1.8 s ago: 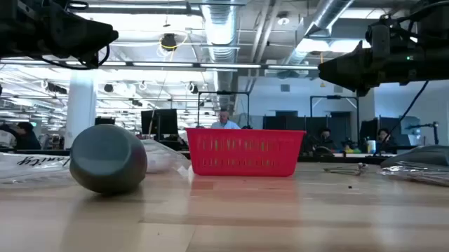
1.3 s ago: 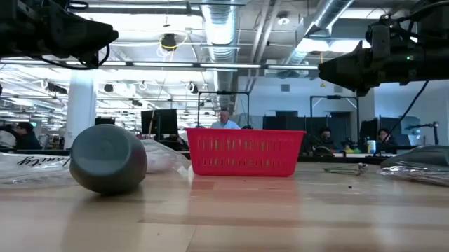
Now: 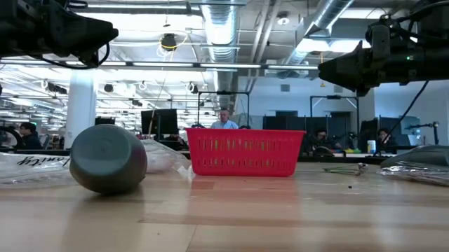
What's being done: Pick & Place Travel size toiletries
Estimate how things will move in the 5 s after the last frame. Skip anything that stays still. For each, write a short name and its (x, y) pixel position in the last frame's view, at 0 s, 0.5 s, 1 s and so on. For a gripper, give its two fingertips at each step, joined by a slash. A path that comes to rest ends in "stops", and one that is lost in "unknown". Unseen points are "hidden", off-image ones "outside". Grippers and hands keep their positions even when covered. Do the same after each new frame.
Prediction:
robot's left gripper: (118, 33)/(113, 28) (118, 34)/(113, 27) (124, 56)/(119, 50) (129, 61)/(125, 55) stops
robot's right gripper: (316, 69)/(317, 76) (314, 61)/(314, 69) (307, 58)/(308, 68) (304, 83)/(309, 91) (325, 95)/(328, 102) (329, 130)/(334, 135) (333, 161)/(340, 156) (340, 164)/(348, 157) (346, 178)/(356, 172) (349, 180)/(355, 177) (351, 178)/(354, 177)

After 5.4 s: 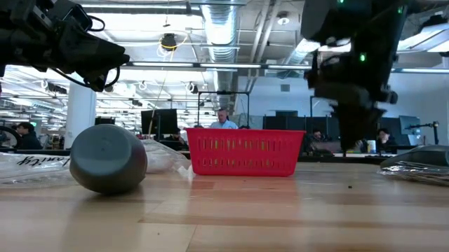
small packet of green picks: (334, 148) (302, 106) (272, 101) (265, 112) (248, 123) hidden hidden hidden hidden hidden hidden
robot's left gripper: (129, 58)/(125, 52) (129, 58)/(125, 51) (130, 56)/(125, 50) (131, 56)/(127, 49) (131, 56)/(127, 50) (131, 56)/(127, 50) (131, 56)/(127, 50) (131, 56)/(127, 50) (131, 56)/(127, 50) (141, 105)/(141, 101) (138, 127)/(143, 120)
robot's right gripper: (344, 149)/(346, 148) (304, 110)/(306, 111) (272, 105)/(274, 106) (265, 115)/(267, 116) (242, 128)/(244, 129) (234, 130)/(236, 130) (233, 129)/(236, 130) (232, 129)/(237, 130) (223, 125)/(231, 127) (209, 111)/(215, 113) (201, 103)/(206, 105)

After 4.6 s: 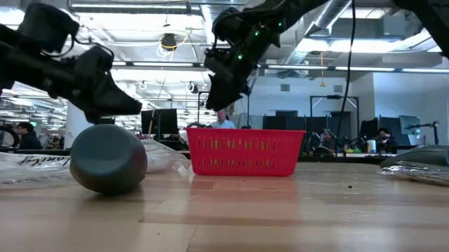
black comb in clear wrapper: (163, 157) (163, 157) (163, 157) (163, 157) (162, 153) (161, 149) (159, 145) (148, 141) (152, 120) (162, 102) (196, 99)
robot's left gripper: (140, 113)/(142, 109) (137, 130)/(143, 124) (134, 144)/(140, 137) (135, 144)/(139, 138) (136, 142)/(137, 141) (137, 141)/(137, 141) (141, 125)/(141, 125) (140, 117)/(140, 117) (154, 87)/(154, 87) (170, 70)/(170, 70) (206, 66)/(206, 66)
robot's right gripper: (207, 108)/(214, 110) (198, 101)/(204, 103) (192, 94)/(196, 98) (190, 93)/(194, 96) (190, 93)/(194, 96) (190, 93)/(194, 96) (190, 93)/(194, 96) (190, 93)/(194, 96) (188, 91)/(193, 94) (188, 90)/(192, 94) (190, 85)/(193, 90)

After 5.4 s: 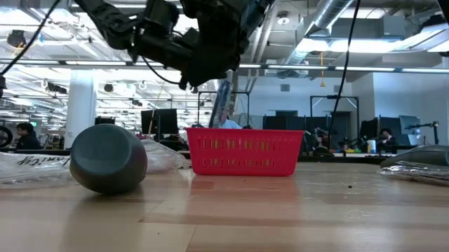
black comb in clear wrapper: (220, 107) (229, 116) (234, 122) hidden hidden hidden hidden hidden hidden hidden hidden
white vanity pack: hidden hidden hidden hidden hidden hidden hidden hidden hidden (146, 143) (149, 120)
robot's left gripper: (227, 76)/(227, 76) (239, 90)/(239, 90) (237, 93)/(238, 92) (229, 102)/(233, 98) (185, 98)/(188, 93) (150, 125)/(153, 120) (137, 138)/(141, 134) (132, 150)/(136, 146) (131, 156)/(131, 156) (139, 138)/(139, 138) (144, 111)/(144, 111)
robot's right gripper: (189, 80)/(192, 86) (188, 80)/(191, 85) (188, 80)/(190, 85) (185, 78)/(188, 83) (189, 81)/(192, 86) (197, 92)/(200, 96) (217, 100)/(221, 101) (224, 98)/(228, 98) (222, 97)/(226, 97) (218, 96)/(223, 95) (187, 87)/(195, 89)

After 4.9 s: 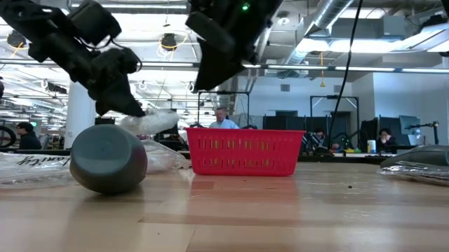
white vanity pack: (149, 122) (149, 113) (150, 109) (153, 102) (157, 94) (159, 91) (159, 93) (159, 93) (159, 93) (159, 92) (164, 104)
robot's left gripper: (144, 116)/(144, 116) (144, 105)/(144, 105) (146, 96)/(146, 96) (150, 85)/(150, 85) (152, 76)/(152, 76) (151, 77)/(151, 77) (150, 81)/(150, 81) (151, 81)/(151, 81) (151, 80)/(151, 80) (151, 80)/(151, 80) (150, 78)/(150, 76)
robot's right gripper: (197, 90)/(204, 91) (171, 81)/(177, 87) (171, 84)/(177, 89) (167, 83)/(173, 89) (168, 84)/(174, 89) (162, 72)/(167, 77) (163, 70)/(169, 75) (161, 70)/(166, 75) (162, 71)/(162, 71) (163, 72)/(163, 72) (168, 79)/(168, 79)

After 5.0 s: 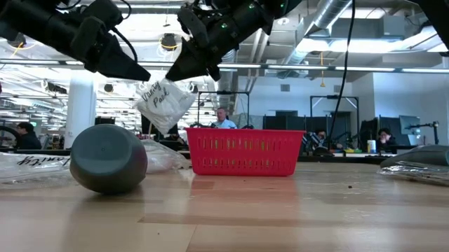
white vanity pack: (164, 104) (199, 90) (229, 100) (248, 117) (252, 129) (254, 132) stops
robot's left gripper: (150, 78)/(150, 76) (149, 78)/(150, 74) (149, 77)/(150, 73) (150, 77)/(151, 71) (151, 75)/(152, 69) (151, 73)/(153, 67) (152, 76)/(154, 69) (153, 94)/(154, 87) (140, 134)/(137, 128) (121, 153)/(114, 149) (122, 154)/(116, 151)
robot's right gripper: (168, 79)/(168, 79) (199, 64)/(199, 64) (237, 74)/(237, 74) (249, 97)/(249, 97) (257, 105)/(257, 105) (262, 107)/(262, 107) (252, 111)/(259, 114) (248, 79)/(262, 86) (255, 51)/(267, 60) (258, 64)/(269, 71) (259, 67)/(270, 74)

